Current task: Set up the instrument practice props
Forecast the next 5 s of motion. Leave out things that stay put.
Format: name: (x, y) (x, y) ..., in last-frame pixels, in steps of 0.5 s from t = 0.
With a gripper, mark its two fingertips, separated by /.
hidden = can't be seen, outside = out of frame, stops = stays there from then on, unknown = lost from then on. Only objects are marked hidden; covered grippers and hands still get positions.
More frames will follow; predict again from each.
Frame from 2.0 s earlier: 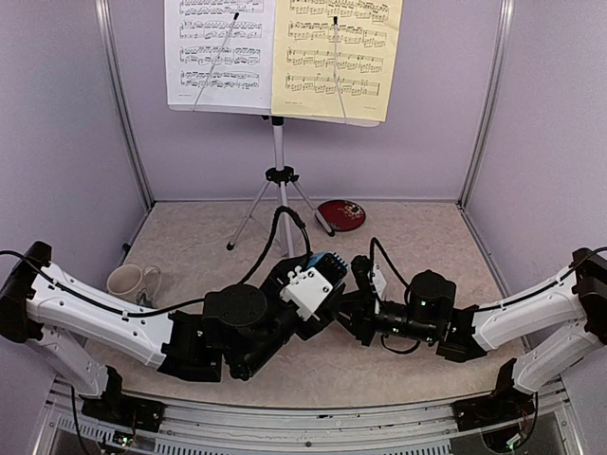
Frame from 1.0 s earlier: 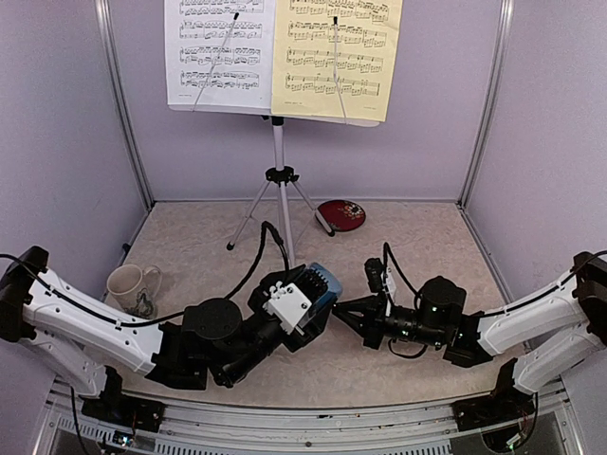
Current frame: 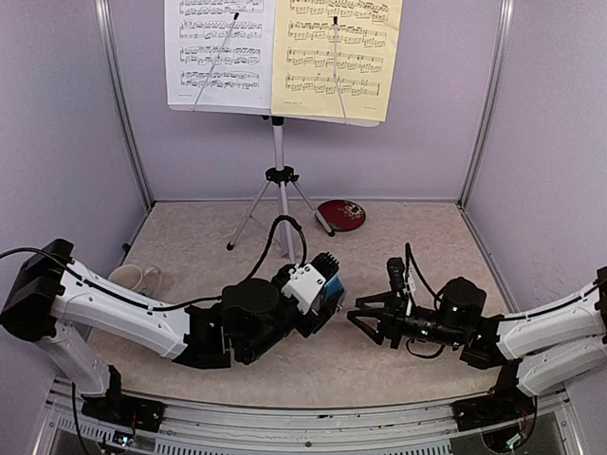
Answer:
blue metronome: (320, 302) (338, 321) (344, 326) stops
robot's left gripper: (316, 267)/(341, 291) (340, 289)/(360, 312) (342, 285)/(367, 312) (339, 277)/(362, 303) (339, 280)/(356, 300) (341, 286)/(354, 301) (337, 289)/(349, 304) (325, 293)/(337, 309) (335, 290)/(347, 306) (340, 289)/(352, 305) (337, 288)/(353, 309)
robot's right gripper: (349, 314)/(357, 302) (364, 314)/(381, 297) (362, 283)/(386, 270) (354, 280)/(381, 268) (354, 282)/(382, 272) (353, 282)/(380, 273) (351, 285)/(376, 277) (360, 310)/(387, 302) (366, 296)/(394, 286) (353, 285)/(378, 275) (350, 287)/(374, 278)

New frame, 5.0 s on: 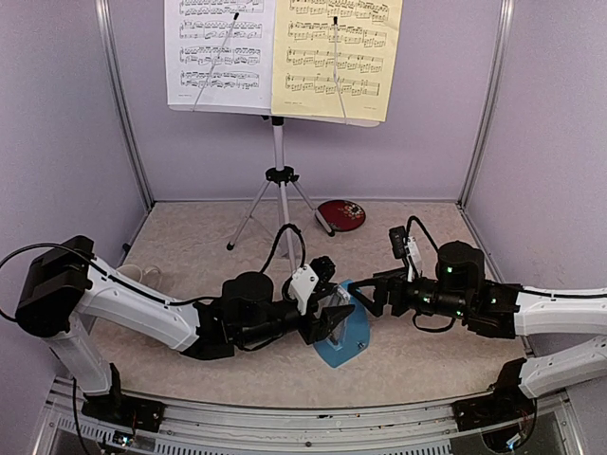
robot's left gripper: (337, 288)/(353, 309) (335, 286)/(352, 308) (332, 288)/(347, 307) (332, 288)/(346, 306) (334, 286)/(347, 303) (331, 289)/(342, 303) (326, 292)/(345, 314) (336, 282)/(353, 296) (329, 292)/(341, 304) (318, 291)/(354, 321) (328, 297)/(359, 316)

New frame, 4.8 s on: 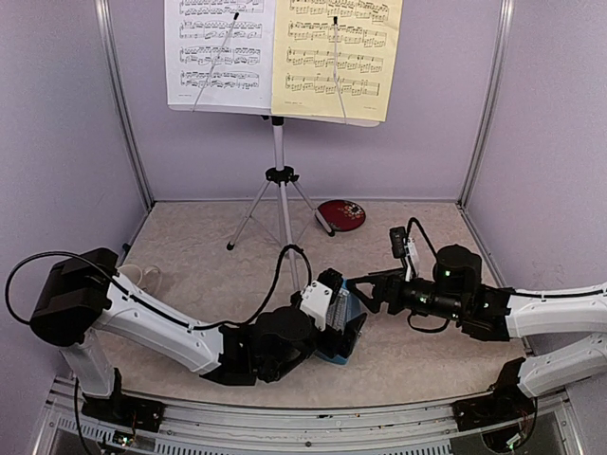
clear plastic metronome cover: (335, 316) (329, 315) (322, 318) (328, 318) (334, 318) (335, 318) (335, 318) (333, 318) (330, 318) (305, 316) (266, 320)
robot's left gripper: (328, 296)/(365, 318) (329, 297)/(349, 317) (328, 299)/(336, 325) (345, 298)/(352, 326) (342, 288)/(352, 319) (333, 293)/(342, 312) (339, 284)/(351, 309) (340, 287)/(347, 302) (330, 290)/(336, 306) (304, 285)/(311, 301) (252, 290)/(263, 299)
robot's right gripper: (349, 284)/(370, 278) (353, 298)/(375, 289) (353, 294)/(372, 283) (352, 289)/(373, 279) (352, 288)/(374, 279) (353, 286)/(374, 279) (353, 286)/(374, 279) (354, 286)/(374, 280) (355, 286)/(374, 281) (355, 285)/(376, 280) (346, 285)/(370, 275)

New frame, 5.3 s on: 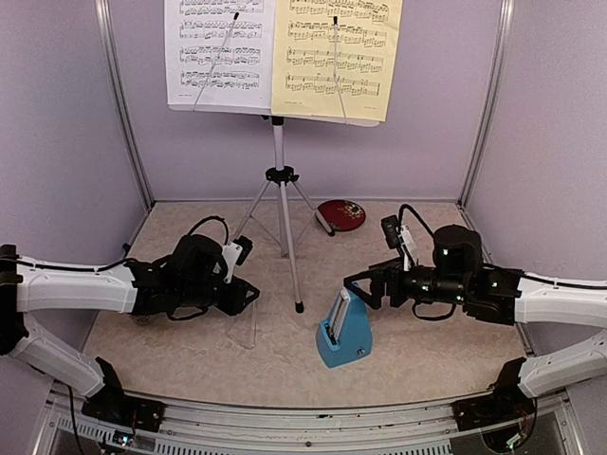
blue metronome: (345, 329) (345, 329) (345, 329) (339, 329) (339, 329) (365, 311) (364, 307) (345, 299) stops
robot's left gripper: (245, 287)/(257, 294) (249, 297)/(267, 306) (257, 299)/(275, 315) (278, 335)/(289, 355) (315, 351)/(320, 361) (359, 339)/(364, 347) (344, 337)/(350, 346) (317, 320)/(325, 329) (306, 312)/(319, 325) stops
robot's right gripper: (346, 281)/(370, 270) (375, 308)/(395, 300) (379, 338)/(390, 336) (366, 330)/(375, 328) (366, 307)/(376, 305) (399, 318)/(408, 317) (387, 313)/(397, 312) (359, 284)/(370, 282) (373, 271)/(394, 262) (353, 287)/(375, 277) (348, 279)/(366, 273)

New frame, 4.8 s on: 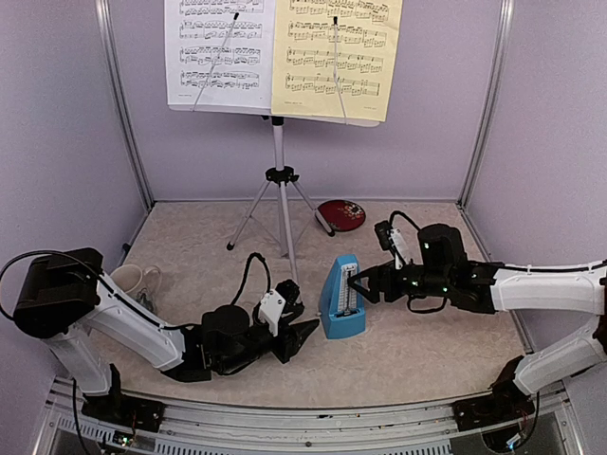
robot's left gripper: (304, 310)/(318, 323) (304, 310)/(317, 323) (303, 310)/(317, 323) (291, 302)/(316, 321) (268, 294)/(300, 312) (265, 293)/(298, 310) (265, 293)/(298, 310) (264, 292)/(297, 309) (256, 283)/(290, 298) (218, 268)/(252, 278) (187, 258)/(220, 260)
robot's right gripper: (348, 282)/(369, 274) (350, 278)/(365, 273) (356, 277)/(371, 272) (353, 280)/(375, 271) (347, 283)/(369, 275) (347, 277)/(371, 271) (367, 267)/(391, 262) (381, 276)/(405, 271) (407, 271)/(431, 270) (429, 263)/(455, 264) (427, 258)/(453, 260)

